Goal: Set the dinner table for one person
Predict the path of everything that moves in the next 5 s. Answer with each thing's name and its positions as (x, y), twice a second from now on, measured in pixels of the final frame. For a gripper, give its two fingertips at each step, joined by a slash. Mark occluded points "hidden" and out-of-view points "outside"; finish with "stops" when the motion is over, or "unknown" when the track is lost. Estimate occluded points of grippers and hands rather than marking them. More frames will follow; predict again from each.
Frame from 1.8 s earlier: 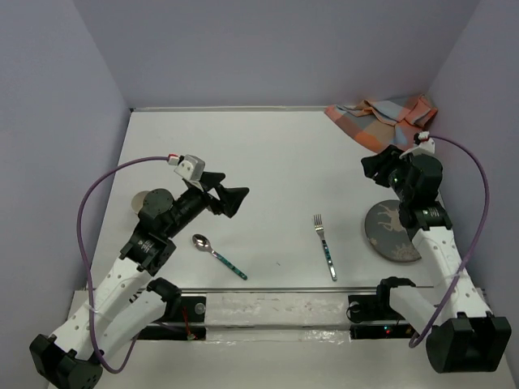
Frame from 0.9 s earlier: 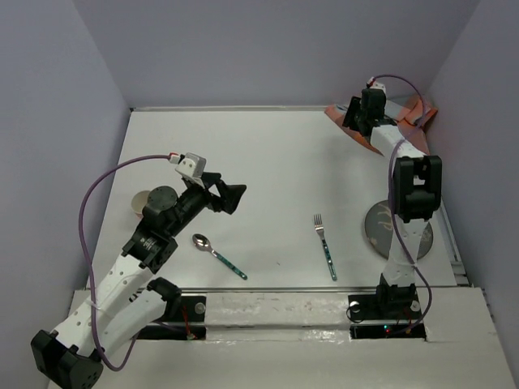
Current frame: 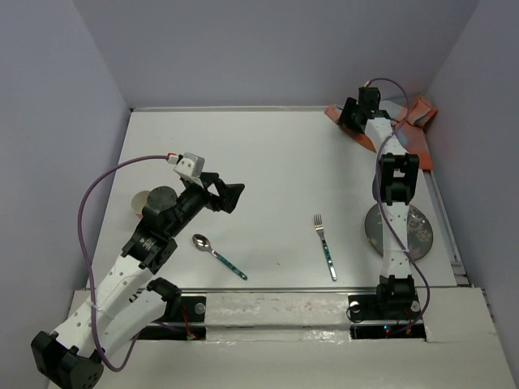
orange plaid cloth placemat: (390, 126) (389, 126) (389, 126) (389, 126) (389, 126) (389, 126) (337, 138) (287, 150) stops
robot's left gripper: (218, 174)/(243, 184) (217, 173)/(241, 183) (218, 173)/(240, 181) (218, 173)/(240, 181) (218, 174)/(240, 181) (219, 173)/(240, 180) (215, 172)/(235, 176) (205, 184)/(228, 176) (221, 180)/(236, 171) (225, 178)/(237, 169) (228, 172)/(234, 167)
robot's right gripper: (340, 123)/(352, 128) (334, 127)/(334, 127) (291, 141)/(293, 141) (343, 128)/(354, 128) (340, 132)/(349, 131) (347, 130)/(347, 130) (301, 139)/(301, 139) (267, 168)/(278, 164) (277, 155)/(288, 153) (295, 151)/(305, 151) (326, 155)/(336, 158)

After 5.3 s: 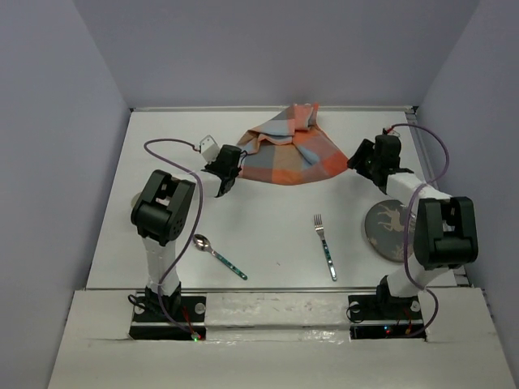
orange plaid cloth placemat: (289, 150) (287, 152) (287, 151) (289, 139) (290, 152) (273, 109) (265, 123) (270, 155) (272, 163) (273, 169) (273, 170)
robot's left gripper: (229, 169)/(229, 169) (228, 172)/(228, 172) (229, 170)/(229, 170) (211, 120)/(211, 120) (196, 96)/(196, 96) (189, 78)/(189, 78) (200, 149)/(200, 149) (205, 187)/(205, 187) (204, 197)/(204, 197) (201, 204)/(204, 201) (199, 200)/(210, 192)
robot's right gripper: (348, 162)/(359, 168) (344, 166)/(351, 171) (346, 162)/(346, 162) (371, 118)/(371, 118) (385, 82)/(385, 82) (362, 68)/(362, 68) (342, 149)/(342, 149) (338, 188)/(338, 188) (340, 200)/(340, 200) (342, 201)/(342, 201) (342, 196)/(349, 200)

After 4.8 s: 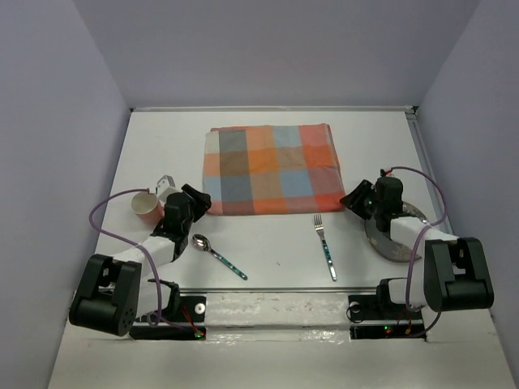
grey reindeer plate: (398, 230) (398, 230) (398, 230) (398, 230) (398, 230) (402, 232) (395, 230) (364, 212) (323, 175) (294, 170) (280, 170)
robot's left gripper: (197, 203)/(207, 195) (216, 182)/(228, 176) (277, 194)/(289, 195) (349, 220)/(359, 224) (359, 227)/(370, 230) (369, 225)/(373, 226) (373, 221)/(373, 221) (341, 199)/(341, 199) (299, 171)/(299, 171) (255, 173)/(255, 173) (244, 173)/(244, 173)
robot's right gripper: (340, 200)/(347, 204) (345, 193)/(352, 197) (364, 169)/(368, 171) (387, 159)/(392, 160) (388, 165)/(393, 167) (382, 171)/(388, 173) (377, 174)/(382, 175) (373, 169)/(385, 172) (357, 170)/(377, 174) (325, 183)/(340, 184) (306, 182)/(320, 182)

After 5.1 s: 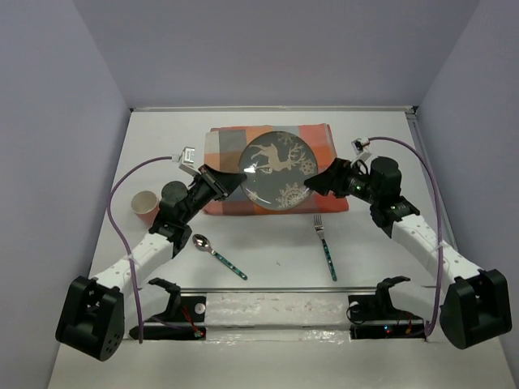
grey reindeer plate: (278, 170) (271, 178) (270, 159) (268, 162) (268, 166) stops
pink mug: (149, 207) (149, 207) (149, 207) hidden hidden (149, 207) (149, 207) (149, 207) (149, 207) (177, 201) (305, 105)
robot's left gripper: (244, 174)/(244, 174) (231, 181)/(245, 176) (167, 159)/(196, 155) (173, 167)/(202, 165) (173, 167)/(202, 165) (166, 167)/(195, 164) (129, 169)/(159, 159) (128, 168)/(157, 157) (133, 167)/(162, 157) (126, 169)/(155, 161) (143, 169)/(172, 166)
robot's right gripper: (305, 181)/(316, 181) (295, 179)/(295, 179) (288, 164)/(288, 164) (284, 167)/(284, 167) (280, 168)/(290, 175) (283, 161)/(300, 163) (190, 212)/(197, 198) (163, 212)/(171, 197) (158, 212)/(158, 211) (186, 203)/(187, 202) (302, 117)/(304, 116)

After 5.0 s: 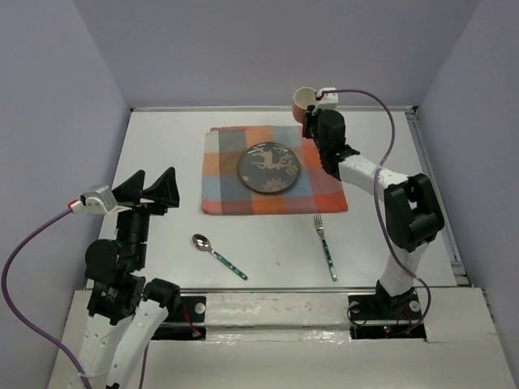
pink mug: (305, 105) (314, 122) (316, 129) stops
spoon with teal handle: (217, 255) (217, 255) (217, 255) (217, 255) (217, 255) (218, 254) (237, 227) (298, 153) (307, 164) (307, 166) (308, 168)
robot's right gripper: (302, 117)/(305, 116) (319, 130)/(322, 130) (316, 137)/(318, 136) (313, 130)/(331, 130) (247, 194)/(263, 187) (221, 265)/(230, 251) (236, 236)/(236, 236) (301, 163)/(301, 163) (310, 169)/(310, 169) (309, 170)/(313, 170) (311, 177)/(326, 178)

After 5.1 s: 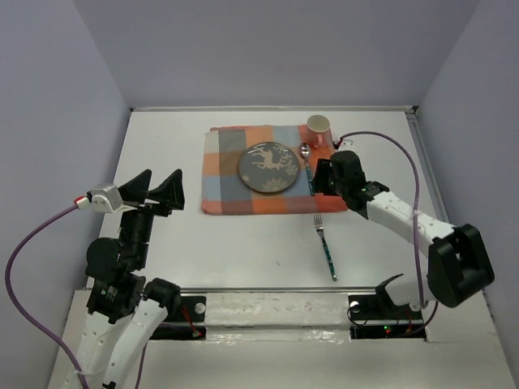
fork with teal handle: (325, 246) (325, 246) (327, 245) (290, 198) (229, 158) (228, 166) (226, 168) (225, 172) stops
robot's left gripper: (151, 168)/(180, 168) (153, 169)/(182, 170) (153, 169)/(182, 171) (153, 169)/(182, 171) (154, 169)/(182, 170) (155, 169)/(183, 170) (155, 169)/(184, 170) (155, 169)/(184, 170) (156, 168)/(185, 169) (165, 166)/(194, 166) (172, 166)/(201, 167)
robot's right gripper: (313, 183)/(327, 184) (320, 243)/(335, 244) (329, 255)/(329, 255) (287, 195)/(287, 195) (232, 171)/(232, 171) (228, 178)/(228, 178) (226, 181)/(226, 181) (224, 184)/(229, 184) (223, 174)/(231, 174) (251, 165)/(271, 160) (307, 176)/(331, 170)

